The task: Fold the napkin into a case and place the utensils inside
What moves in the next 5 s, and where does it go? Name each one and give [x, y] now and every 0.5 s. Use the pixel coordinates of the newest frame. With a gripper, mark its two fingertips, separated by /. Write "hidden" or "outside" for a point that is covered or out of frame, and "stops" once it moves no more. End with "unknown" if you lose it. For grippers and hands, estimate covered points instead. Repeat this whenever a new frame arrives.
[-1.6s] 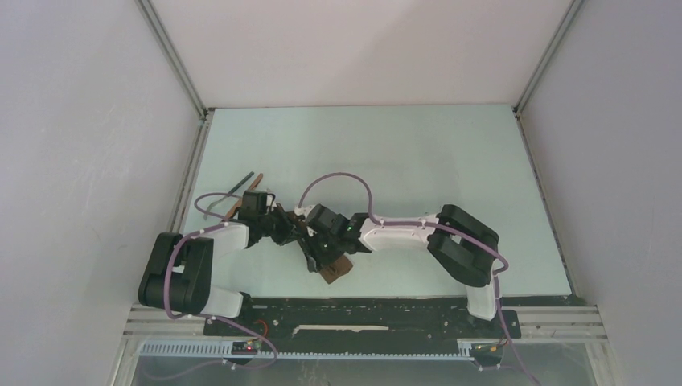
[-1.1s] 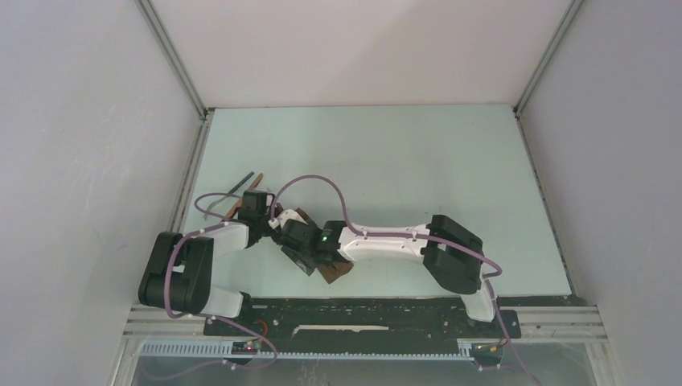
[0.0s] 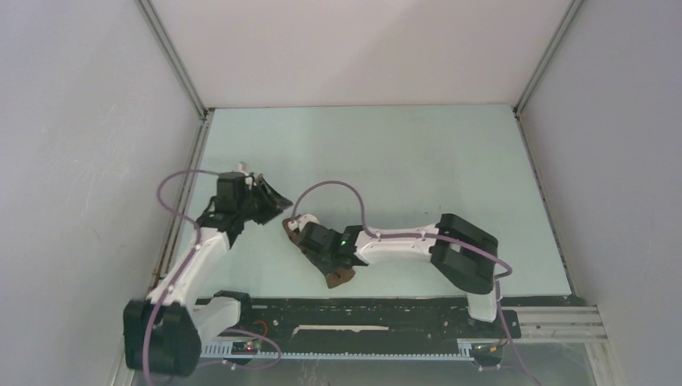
brown folded napkin: [319, 251] [326, 248] [334, 246] [342, 243] [342, 242] [342, 242] [343, 241] [345, 239] [351, 237] [361, 235] [371, 233]
robot's left gripper: [283, 210]/[291, 204] [264, 203]/[275, 195] [300, 220]/[311, 215] [324, 212]/[329, 210] [329, 207]/[337, 203] [324, 209]/[334, 204] [322, 207]/[333, 202] [323, 202]/[336, 198] [323, 201]/[336, 196] [334, 198]/[347, 194] [333, 225]/[346, 223]
robot's right gripper: [324, 264]/[324, 264] [327, 253]/[327, 253] [355, 248]/[359, 251] [354, 244]/[367, 242] [357, 269]/[369, 266] [348, 266]/[361, 262] [359, 272]/[374, 267] [345, 277]/[359, 271] [358, 276]/[374, 273] [395, 239]/[411, 243] [404, 240]/[417, 248]

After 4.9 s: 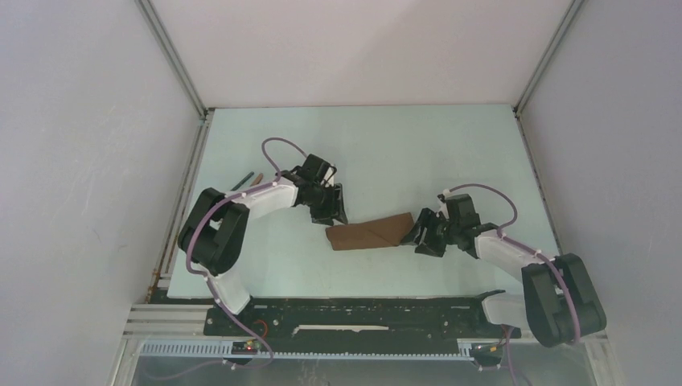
brown folded napkin: [370, 232] [378, 234] [387, 236] [396, 235] [407, 229] [409, 228] [424, 231] stops
robot's left gripper: [334, 224]/[346, 222] [320, 210]/[333, 206] [331, 232]/[338, 230] [370, 253]/[378, 249] [357, 261]/[370, 258] [377, 241]/[389, 240] [407, 263]/[417, 261] [394, 263]/[410, 263] [269, 208]/[287, 203] [232, 197]/[233, 182] [217, 202]/[210, 189]
robot's right gripper: [402, 242]/[415, 249] [411, 235]/[425, 243] [411, 238]/[424, 244] [429, 236]/[440, 249] [430, 203]/[441, 214] [435, 200]/[450, 210] [434, 202]/[450, 211] [437, 197]/[456, 205] [379, 225]/[398, 221] [375, 245]/[395, 239] [386, 238]/[405, 235]

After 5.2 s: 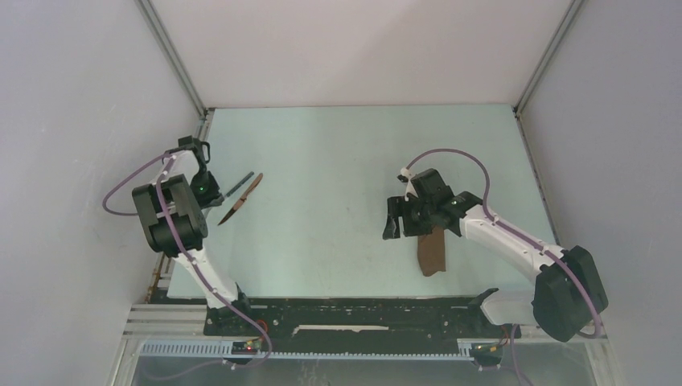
green-handled fork: [228, 194] [227, 192] [240, 188] [283, 221] [316, 253] [329, 234] [346, 207] [347, 200] [343, 208] [344, 218] [346, 224]
robot's left gripper: [219, 205]/[212, 193] [214, 203]/[212, 200] [211, 188]/[211, 188] [284, 213]/[284, 213] [306, 238]/[306, 238] [302, 221]/[327, 205] [324, 200]/[336, 191] [334, 181]/[336, 178] [333, 178]/[333, 178] [337, 190]/[337, 190] [340, 198]/[340, 198]
robot's right gripper: [386, 236]/[404, 234] [386, 235]/[405, 233] [383, 232]/[402, 226] [348, 222]/[362, 210] [323, 273]/[331, 264] [337, 257]/[337, 257] [352, 225]/[352, 225] [354, 226]/[354, 226] [346, 237]/[348, 235] [340, 221]/[350, 214] [343, 225]/[350, 220]

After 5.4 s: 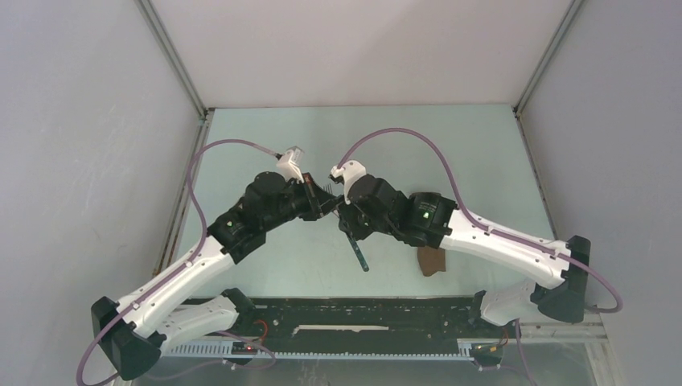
green-handled fork: [347, 228] [361, 220] [412, 192] [429, 188] [428, 200] [427, 206] [427, 212] [426, 216] stops
robot's left gripper: [341, 200]/[341, 200] [337, 198]/[345, 197] [329, 202]/[347, 201] [390, 251]/[400, 261] [408, 264]/[417, 278] [397, 263]/[406, 276] [387, 245]/[398, 259] [373, 240]/[385, 253] [403, 271]/[411, 289] [438, 300]/[441, 320] [437, 286]/[440, 297]
robot's right gripper: [341, 225]/[346, 222] [345, 217]/[345, 217] [435, 176]/[435, 176] [430, 178]/[430, 178] [427, 196]/[427, 196] [422, 204]/[422, 204] [424, 215]/[424, 215] [425, 224]/[425, 224] [422, 230]/[426, 230] [419, 230]/[425, 229] [421, 227]/[422, 227]

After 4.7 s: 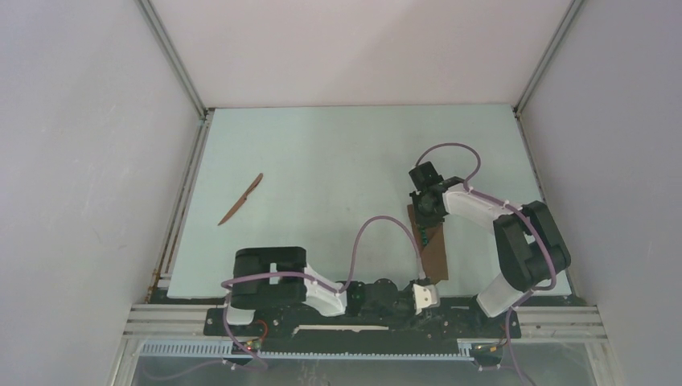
green-handled fork: [422, 215] [421, 215] [421, 217] [420, 218] [420, 220] [418, 226] stops
copper knife: [241, 199] [241, 199] [241, 199] [241, 199] [241, 199] [241, 199] hidden hidden [243, 200] [261, 206] [301, 215]
robot's left gripper: [440, 300]/[442, 314] [435, 280]/[439, 291] [434, 280]/[438, 290] [433, 278]/[438, 288] [424, 272]/[433, 295] [396, 263]/[403, 289] [253, 199]/[279, 189] [230, 189]/[252, 184] [243, 196]/[257, 195] [260, 199]/[260, 199] [314, 212]/[314, 212]
robot's right gripper: [421, 227]/[423, 227] [421, 227]/[422, 227] [421, 231]/[421, 231] [421, 236]/[422, 236] [418, 231]/[429, 230] [421, 210]/[433, 210] [407, 219]/[417, 219] [405, 225]/[415, 224] [404, 225]/[414, 225] [404, 226]/[414, 225] [395, 225]/[405, 228]

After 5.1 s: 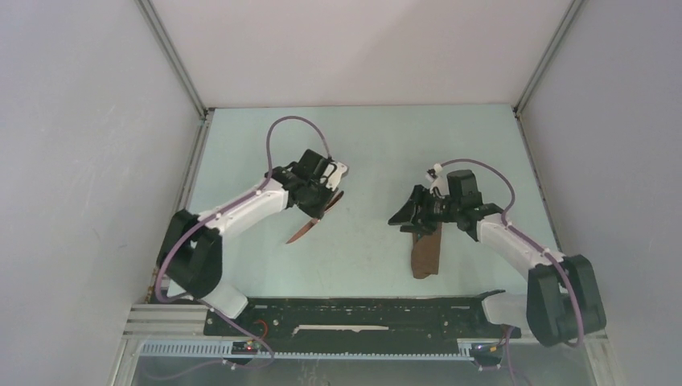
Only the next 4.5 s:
copper knife: [315, 218] [334, 228] [333, 233] [345, 215] [357, 187] [353, 187] [354, 202] [358, 223] [361, 231] [362, 231]
robot's left gripper: [322, 215]/[322, 215] [341, 226]/[341, 226] [341, 231]/[341, 231] [312, 198]/[333, 194] [325, 185]/[327, 181] [326, 178]/[326, 178] [328, 186]/[328, 186] [344, 207]/[344, 207] [348, 212]/[348, 212] [349, 212]/[349, 212]
robot's right gripper: [389, 222]/[399, 228] [359, 217]/[365, 222] [355, 216]/[355, 216] [375, 202]/[375, 202] [386, 180]/[386, 180] [385, 180]/[385, 180] [403, 199]/[411, 199] [357, 227]/[366, 221] [355, 239]/[365, 231] [357, 233]/[360, 231]

